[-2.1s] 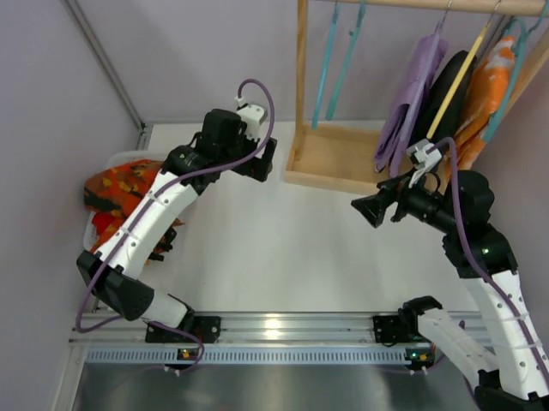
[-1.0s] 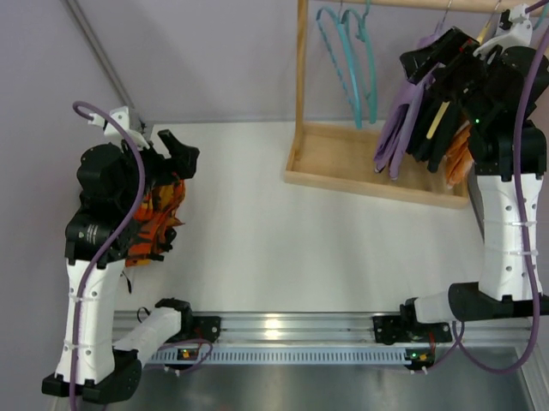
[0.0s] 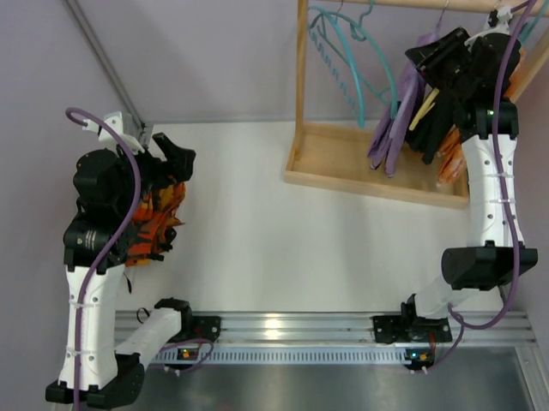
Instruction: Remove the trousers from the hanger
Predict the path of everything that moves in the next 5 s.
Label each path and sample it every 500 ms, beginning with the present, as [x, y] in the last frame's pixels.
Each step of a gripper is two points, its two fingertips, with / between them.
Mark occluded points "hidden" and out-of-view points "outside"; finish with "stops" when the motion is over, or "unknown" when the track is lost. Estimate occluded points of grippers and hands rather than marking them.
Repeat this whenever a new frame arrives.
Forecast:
purple trousers: [404, 104] [409, 87] [403, 95] [396, 120] [389, 157] [397, 173] [401, 182] [401, 183] [401, 183] [397, 186] [394, 188]
lilac plastic hanger: [412, 93] [413, 79] [414, 82] [416, 101] [412, 144] [418, 163] [422, 170] [422, 173] [423, 175] [418, 178] [413, 182]
teal plastic hanger: [364, 63] [360, 63] [357, 63] [356, 63] [355, 63] [354, 63] [355, 63] [352, 63] [351, 63] [355, 63] [358, 63]
robot's left gripper: [158, 159]/[191, 154] [161, 159]/[195, 154] [168, 155]/[200, 153] [186, 151]/[216, 160] [245, 158]/[268, 183] [325, 187]/[342, 219] [373, 203]/[387, 226] [391, 192]/[404, 210] [395, 188]/[401, 196] [393, 184]/[393, 184] [383, 153]/[383, 153]
robot's right gripper: [409, 51]/[413, 57] [405, 45]/[405, 45] [407, 45]/[407, 45] [404, 83]/[404, 83] [398, 129]/[398, 129] [406, 146]/[406, 146] [408, 151]/[408, 151] [410, 154]/[410, 154] [410, 155]/[410, 156] [405, 159]/[405, 159] [402, 159]/[402, 159]

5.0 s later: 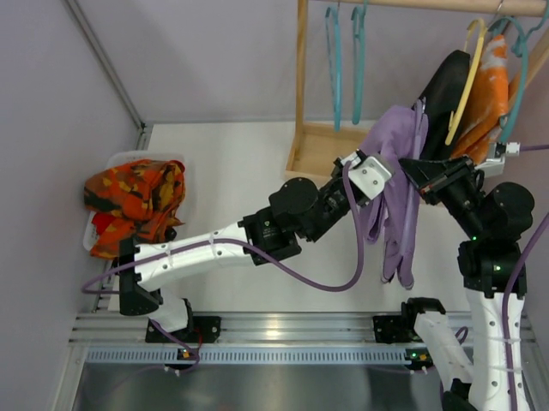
purple trousers: [394, 188] [334, 145] [198, 117] [78, 122] [68, 222] [83, 244] [107, 213] [133, 212] stops
lilac plastic hanger: [413, 182] [411, 183] [411, 186] [409, 188] [405, 186] [404, 185] [404, 182] [408, 170] [411, 156] [410, 146] [396, 98]
light blue plastic hanger: [335, 65] [333, 64] [328, 63] [324, 61] [323, 60] [320, 59] [320, 61] [322, 62] stops
teal plastic hanger: [359, 63] [351, 61] [350, 57] [350, 53] [351, 52] [350, 51] [349, 52] [349, 53] [348, 55] [349, 58] [348, 60]
robot's left gripper: [383, 150]/[383, 151] [355, 87]/[355, 87] outside outside outside [3, 200]/[3, 200] [68, 141]/[68, 141] [127, 158]/[127, 157] [114, 159]/[143, 152] [107, 134]/[148, 133] [122, 136]/[162, 139]
robot's right gripper: [402, 159]/[402, 159] [400, 170]/[400, 170] [398, 179]/[398, 179] [395, 177]/[395, 177] [390, 174]/[390, 174] [387, 174]/[387, 175] [387, 170]/[387, 170] [390, 163]/[390, 163] [397, 149]/[397, 149] [394, 135]/[394, 135] [383, 75]/[383, 76]

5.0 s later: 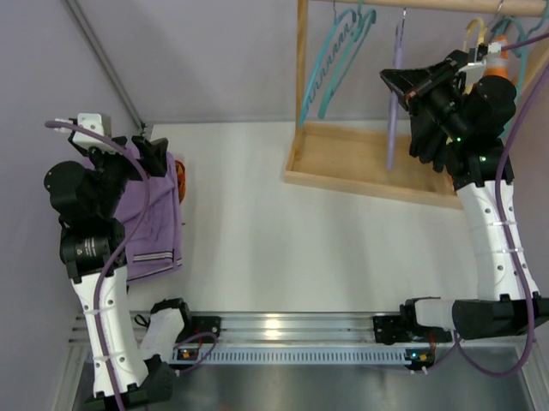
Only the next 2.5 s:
lilac plastic hanger: [395, 94] [385, 78] [373, 70] [375, 70] [381, 72] [386, 72]
teal plastic hanger: [347, 60] [349, 61] [351, 62] [357, 62] stops
robot's left gripper: [124, 137]/[163, 140] [135, 148]/[172, 150] [136, 152]/[172, 153] [134, 152]/[171, 153] [137, 147]/[173, 147] [163, 140]/[195, 144]
robot's right gripper: [383, 73]/[383, 73] [372, 40]/[372, 41] [366, 49]/[366, 52] [372, 40]/[379, 61] [386, 74]/[402, 92] [378, 161]/[406, 154]

